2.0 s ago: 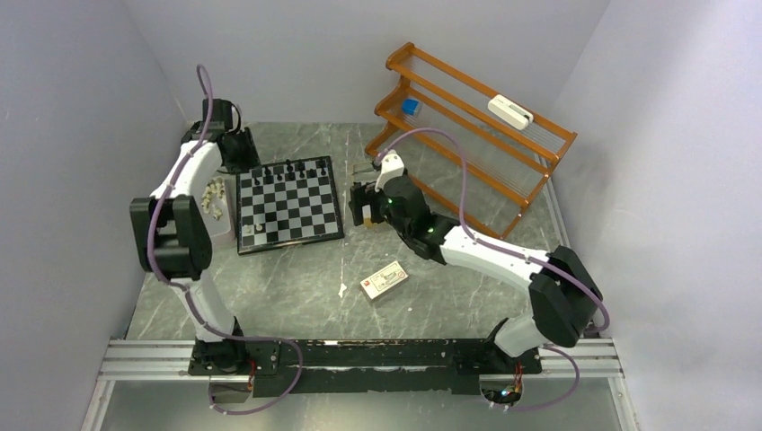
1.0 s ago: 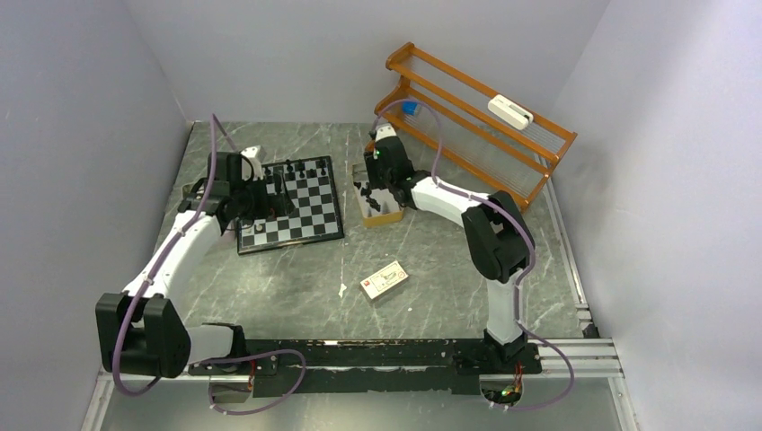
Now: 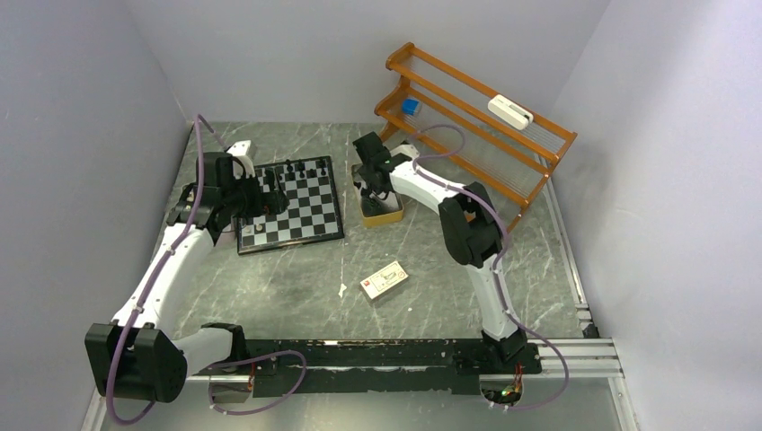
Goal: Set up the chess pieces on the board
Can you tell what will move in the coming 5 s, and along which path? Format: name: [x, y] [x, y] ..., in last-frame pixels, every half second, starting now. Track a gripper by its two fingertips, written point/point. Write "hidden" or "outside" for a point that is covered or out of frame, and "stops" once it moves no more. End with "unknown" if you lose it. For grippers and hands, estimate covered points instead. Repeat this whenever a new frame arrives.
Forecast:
black chess piece: [374, 204] hidden hidden hidden [374, 204] [374, 204] [336, 199] [325, 198] stops
robot's left gripper: [256, 203]/[288, 201] [253, 203]/[286, 200] [251, 202]/[284, 199] [251, 201]/[284, 199] [265, 198]/[296, 195] [285, 177]/[311, 173] [307, 185]/[327, 183] [319, 191]/[330, 190] [321, 191]/[330, 190] stops
robot's right gripper: [366, 174]/[375, 184] [368, 182]/[374, 191] [370, 185]/[373, 189] [375, 192]/[380, 194] [376, 187]/[381, 187] [369, 180]/[374, 179] [337, 195]/[341, 191] [327, 199]/[331, 194] stops

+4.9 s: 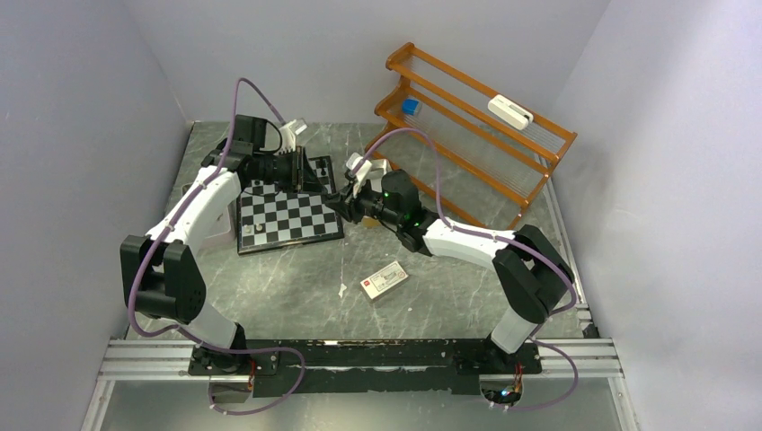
black chess piece: [325, 195] hidden hidden hidden hidden hidden hidden [267, 173] stops
robot's left gripper: [325, 191]/[328, 191] [312, 178]/[315, 178] [286, 143]/[290, 143] [275, 152]/[278, 152] [270, 156]/[274, 155] [275, 158]/[279, 158] [277, 163]/[280, 162] [277, 164]/[282, 163] [275, 163]/[283, 162] [269, 145]/[285, 142] [264, 143]/[295, 139]
robot's right gripper: [326, 203]/[330, 197] [327, 212]/[350, 190] [346, 207]/[373, 190] [347, 206]/[375, 190] [348, 206]/[376, 190] [348, 206]/[377, 190] [349, 205]/[378, 190] [350, 204]/[378, 189] [350, 205]/[378, 190] [358, 195]/[388, 187] [365, 195]/[390, 189]

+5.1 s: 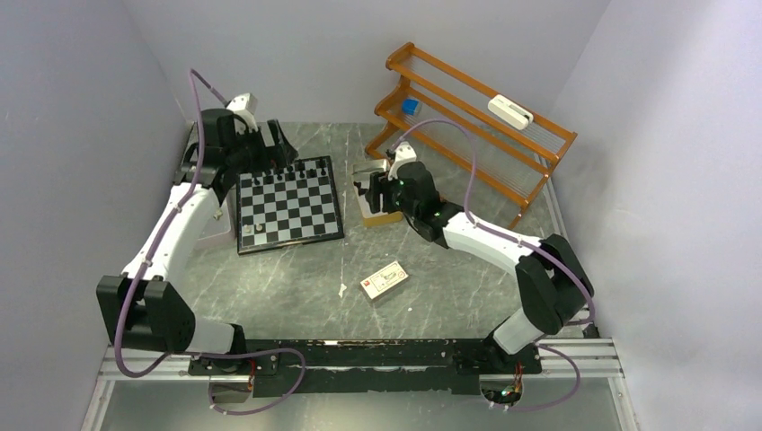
robot's left gripper: [266, 157]/[297, 153] [268, 202]/[294, 196] [270, 201]/[295, 196] [269, 201]/[294, 197] [268, 201]/[293, 196] [268, 201]/[293, 196] [268, 200]/[291, 196] [295, 182]/[313, 177] [346, 183]/[360, 178] [358, 182]/[368, 178] [360, 183]/[367, 180]
robot's right gripper: [367, 195]/[387, 189] [365, 193]/[377, 187] [370, 198]/[381, 192] [371, 201]/[380, 196] [373, 206]/[380, 201] [374, 203]/[379, 201] [376, 204]/[380, 202] [374, 195]/[378, 193] [371, 192]/[375, 188] stops

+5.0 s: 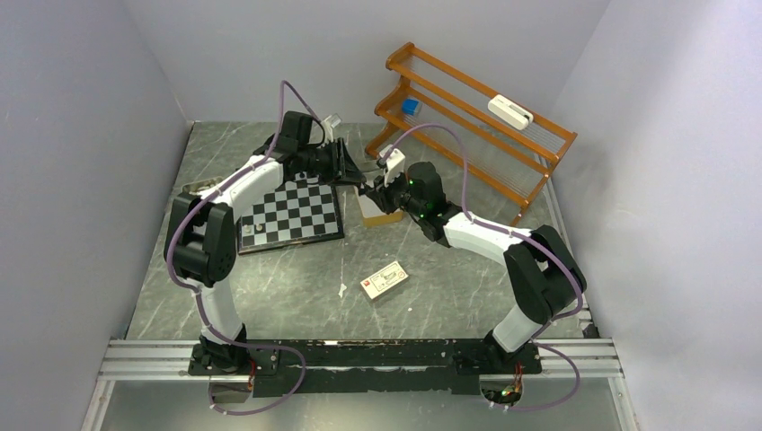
black chess piece: [363, 187] [364, 187] [364, 180] [339, 157] [269, 138] hidden hidden hidden hidden hidden [245, 175]
robot's left gripper: [360, 183]/[367, 180] [362, 183]/[366, 182] [365, 179]/[367, 178] [342, 154]/[344, 153] [260, 134]/[263, 133] [237, 149]/[241, 148] [243, 165]/[246, 164] [244, 171]/[247, 170] stops

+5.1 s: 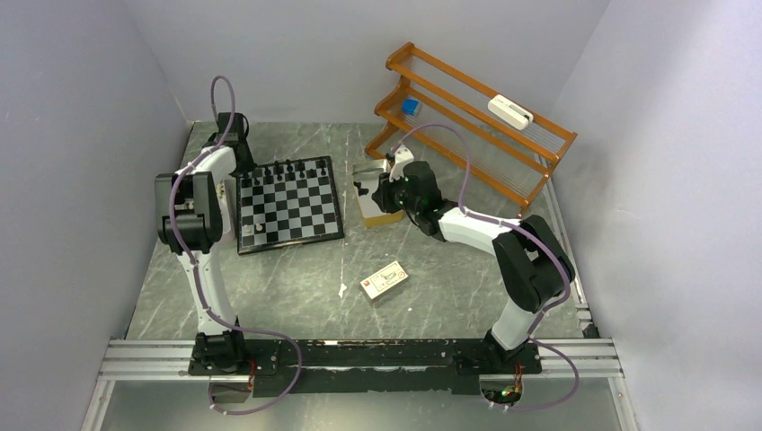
robot's left gripper: [243, 172]/[248, 171] [241, 174]/[250, 171] [231, 151]/[250, 145] [252, 147]/[270, 141] [316, 164]/[329, 164] [350, 173]/[361, 178] [361, 176]/[368, 181] [356, 178]/[366, 183] [362, 181]/[365, 182] [362, 183]/[364, 184] [332, 184]/[334, 184]
robot's right gripper: [373, 196]/[379, 194] [373, 196]/[379, 194] [373, 198]/[378, 196] [371, 182]/[376, 183] [366, 175]/[367, 179] [362, 175]/[362, 180] [362, 174]/[362, 179] [362, 176]/[362, 181] [362, 176]/[362, 181] [364, 179]/[364, 189] [377, 176]/[384, 195]

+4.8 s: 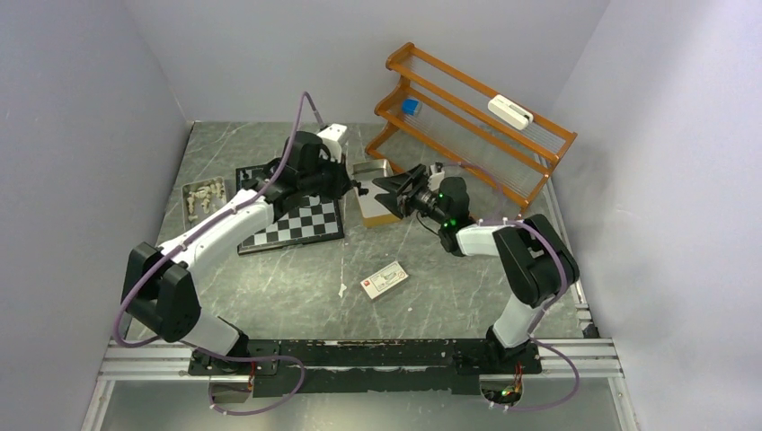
robot's left gripper: [349, 184]/[351, 184] [289, 166]/[291, 166] [257, 159]/[259, 159] [252, 159]/[254, 158] [256, 165]/[258, 164] [258, 170]/[259, 169] stops
robot's right gripper: [374, 180]/[376, 195] [377, 175]/[394, 185] [379, 187]/[401, 191] stops

